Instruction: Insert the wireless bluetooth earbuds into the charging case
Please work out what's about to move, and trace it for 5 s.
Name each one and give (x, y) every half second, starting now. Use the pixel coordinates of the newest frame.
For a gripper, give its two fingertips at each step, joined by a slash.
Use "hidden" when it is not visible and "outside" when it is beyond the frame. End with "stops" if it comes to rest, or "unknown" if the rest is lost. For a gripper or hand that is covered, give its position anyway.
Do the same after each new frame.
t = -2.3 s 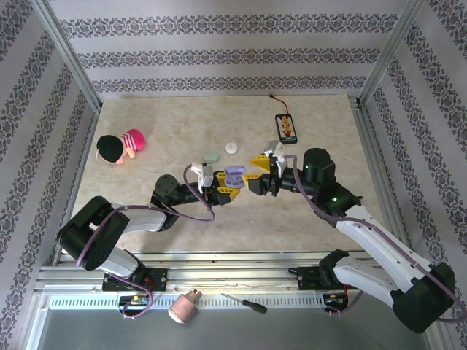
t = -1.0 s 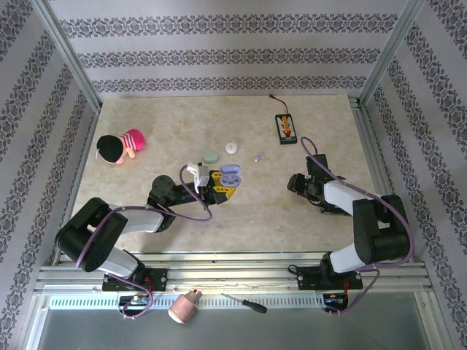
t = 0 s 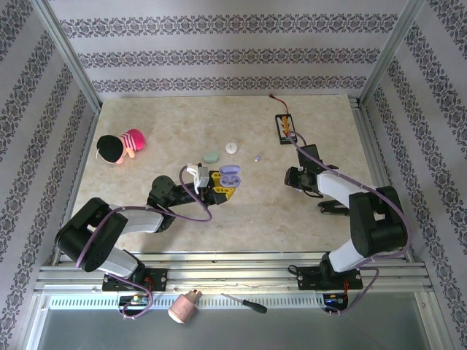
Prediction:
purple earbud: (300, 190) hidden hidden hidden hidden hidden (276, 185) (272, 183) (268, 184) (265, 186) (264, 189)
robot's right gripper: (290, 179)/(300, 182) (295, 179)/(305, 178) (296, 188)/(302, 186) (297, 188)/(302, 186) (295, 188)/(298, 186) (283, 185)/(287, 186) (276, 182)/(279, 183) (271, 178)/(273, 179) (268, 180)/(270, 182) (266, 182)/(268, 184) (265, 183)/(267, 186)

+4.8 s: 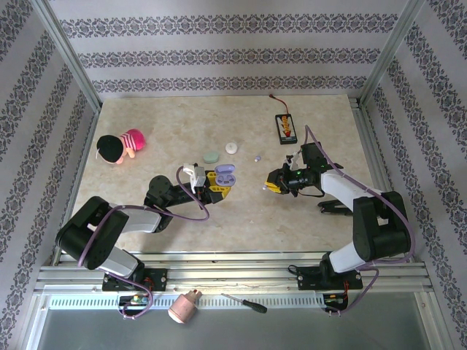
purple earbud: (264, 188) (263, 190) (251, 185) (238, 186) (233, 185) (232, 185) stops
robot's right gripper: (265, 183)/(267, 185) (264, 184)/(266, 187) (251, 180)/(253, 181) (238, 181)/(240, 181) (234, 181)/(236, 181) (233, 182)/(235, 181) (232, 181)/(238, 179) (255, 169)/(263, 167) (262, 163)/(270, 165) (253, 150)/(262, 153) (250, 154)/(259, 154)

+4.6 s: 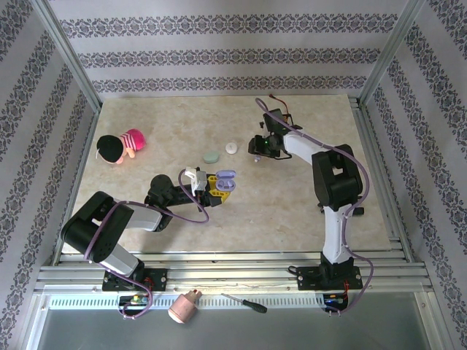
purple charging case: (225, 181) (225, 181) (225, 180) (224, 180) (223, 179) (219, 181) (212, 183) (204, 181) (196, 176) (193, 174) (191, 173)
purple earbud: (230, 186) (229, 186) (229, 186) (228, 186) (227, 184) (224, 186) (217, 188) (209, 185) (202, 179) (198, 176) (197, 175)
purple earbud: (258, 158) (259, 166) (261, 174) (263, 182) (261, 190) hidden hidden hidden hidden hidden hidden
robot's left gripper: (227, 182)/(229, 191) (227, 183)/(228, 192) (227, 183)/(228, 192) (226, 182)/(228, 191) (224, 181)/(226, 190) (223, 182)/(225, 190) (214, 185)/(216, 194) (202, 182)/(206, 191) (195, 176)/(201, 183) (195, 176)/(201, 183) (192, 175)/(198, 181)
robot's right gripper: (252, 150)/(260, 152) (251, 156)/(260, 155) (256, 158)/(261, 157) (254, 172)/(258, 171) (253, 182)/(262, 179) (258, 190)/(266, 185) (261, 189)/(267, 185) (263, 188)/(268, 184) (259, 186)/(265, 182) (270, 188)/(275, 186) (270, 182)/(276, 180)

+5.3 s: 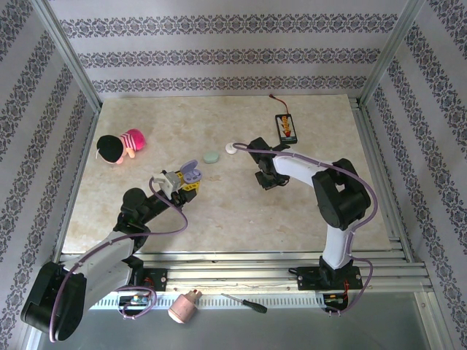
robot's right gripper: (271, 184)/(276, 182) (272, 178)/(276, 177) (269, 175)/(274, 174) (273, 175)/(275, 174) (274, 171)/(281, 170) (263, 175)/(269, 169) (266, 175)/(270, 170) (265, 177)/(269, 171) (267, 180)/(271, 174) stops

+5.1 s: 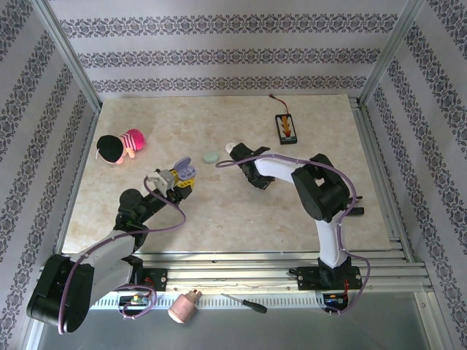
purple charging case: (185, 168) (193, 172) (204, 172) (211, 172) (210, 169) (210, 167) (210, 166) (210, 167) (210, 169) stops
purple earbud: (190, 171) (198, 175) (209, 174) (215, 175) hidden hidden hidden hidden hidden hidden hidden
robot's left gripper: (186, 171)/(193, 177) (194, 175)/(199, 181) (204, 173)/(209, 180) (213, 173)/(218, 181) (213, 169)/(218, 177) stops
robot's right gripper: (270, 178)/(272, 175) (262, 174)/(266, 173) (239, 169)/(241, 169) (215, 168)/(217, 168) (209, 170)/(211, 169) (208, 172)/(210, 171) (205, 171)/(211, 170) (214, 166)/(229, 160) (216, 149)/(234, 146) (213, 153)/(230, 151) (215, 158)/(229, 159)

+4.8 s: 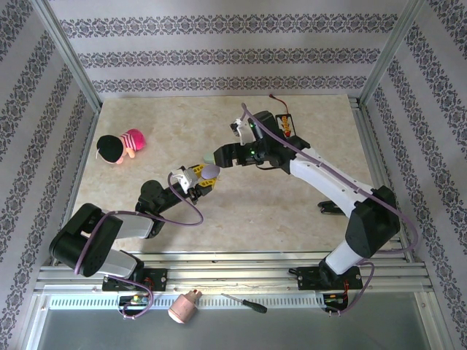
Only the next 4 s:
purple charging case: (210, 172) (209, 169) (207, 165) (213, 163) (228, 170) (243, 177) stops
robot's left gripper: (210, 169)/(215, 176) (209, 167)/(214, 174) (209, 162)/(214, 170) (205, 158)/(218, 175) (204, 171)/(218, 193) (209, 179)/(219, 203) (175, 161)/(198, 178) (142, 167)/(168, 171) (139, 169)/(163, 170)
robot's right gripper: (215, 159)/(232, 156) (213, 165)/(222, 170) (209, 163)/(213, 168) (216, 162)/(218, 165) (241, 171)/(244, 173) (243, 176)/(252, 180) (263, 156)/(285, 159) (307, 157)/(333, 160) (303, 155)/(328, 157)

